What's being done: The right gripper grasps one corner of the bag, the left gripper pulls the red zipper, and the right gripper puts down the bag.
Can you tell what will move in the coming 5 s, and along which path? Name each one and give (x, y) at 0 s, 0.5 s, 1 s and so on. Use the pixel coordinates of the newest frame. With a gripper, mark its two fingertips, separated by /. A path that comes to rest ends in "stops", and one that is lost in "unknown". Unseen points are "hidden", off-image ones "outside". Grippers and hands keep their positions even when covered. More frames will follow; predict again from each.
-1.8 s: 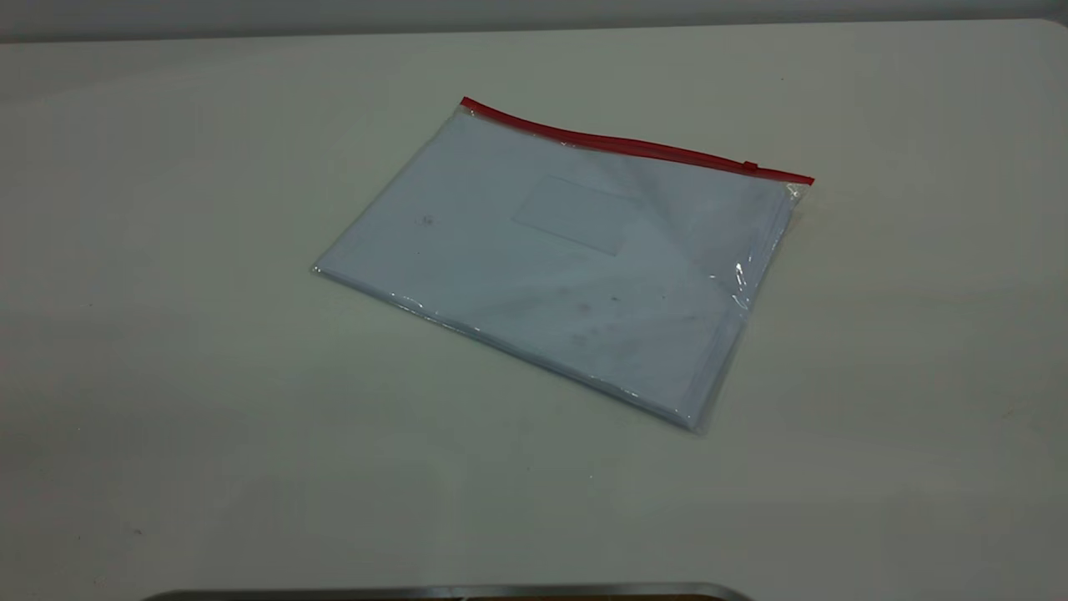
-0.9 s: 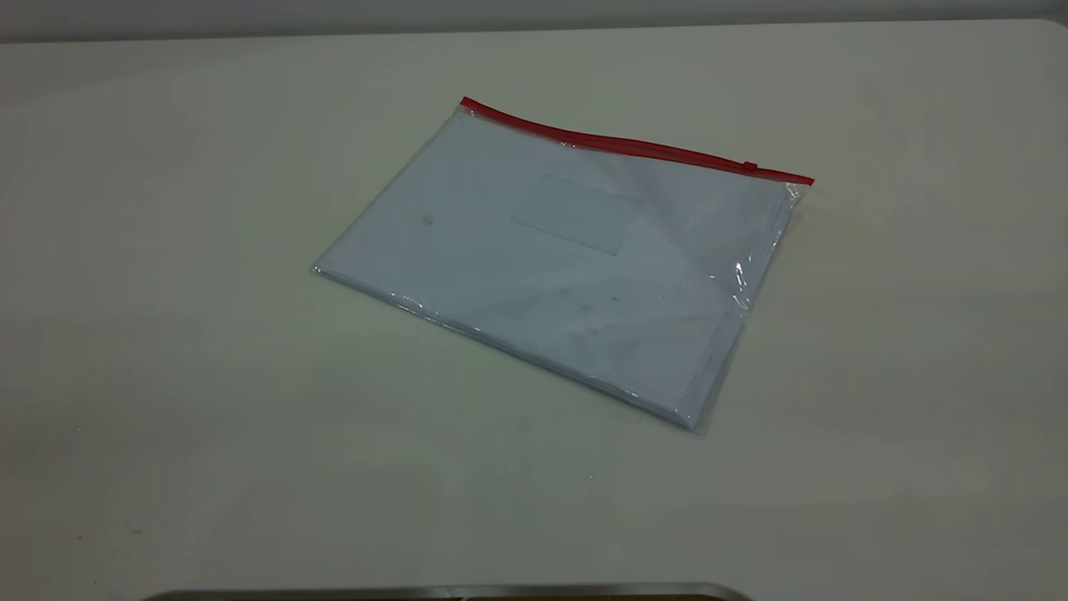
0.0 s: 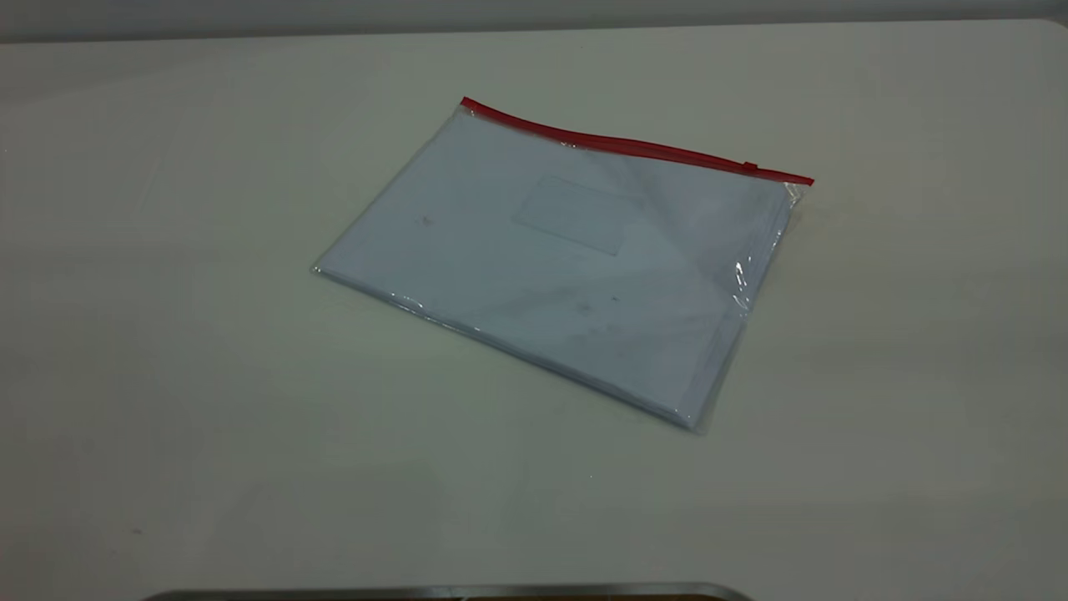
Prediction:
clear plastic bag with red zipper: (574, 255) (574, 255) (574, 255) (574, 255) (572, 254) (570, 253) (561, 251) (504, 257) (420, 269) (395, 274) (396, 281)
robot's left gripper: outside outside outside outside outside outside outside/(373, 6) (408, 28)/(434, 63) (439, 84)/(447, 131) (483, 93)/(491, 137) (497, 114)/(502, 143)
robot's right gripper: outside outside (1020, 91)/outside (805, 183)/(852, 187) (801, 191)/(836, 199) (766, 202)/(793, 208) (742, 189)/(754, 195) (666, 174)/(667, 174) (550, 154)/(551, 153) (536, 163)/(536, 162) (538, 166)/(538, 165)

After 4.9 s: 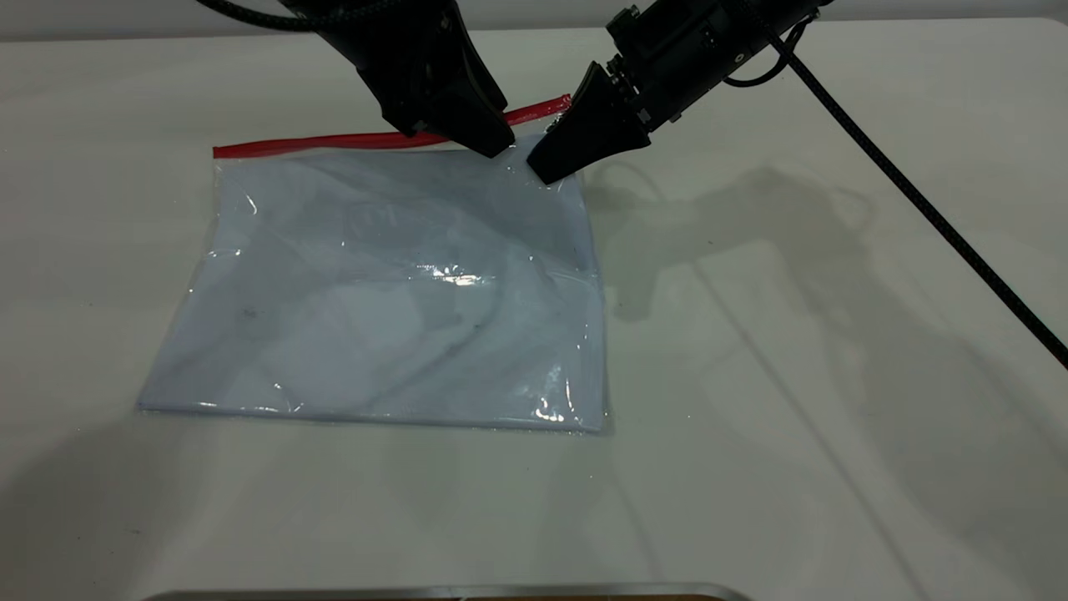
clear plastic bag with red zipper: (395, 280) (398, 283) (451, 265) (516, 241) (572, 232) (574, 250) stops
robot's left gripper: (496, 111)/(503, 146) (499, 123)/(500, 128) (452, 111)/(454, 115) (351, 131)/(353, 135) (342, 109)/(347, 116) outside/(333, 8) outside outside outside outside outside
robot's right gripper: (538, 166)/(538, 165) (540, 168)/(540, 167) (607, 103)/(608, 103) (703, 80)/(705, 80) (722, 82)/(744, 76) outside outside outside outside outside outside

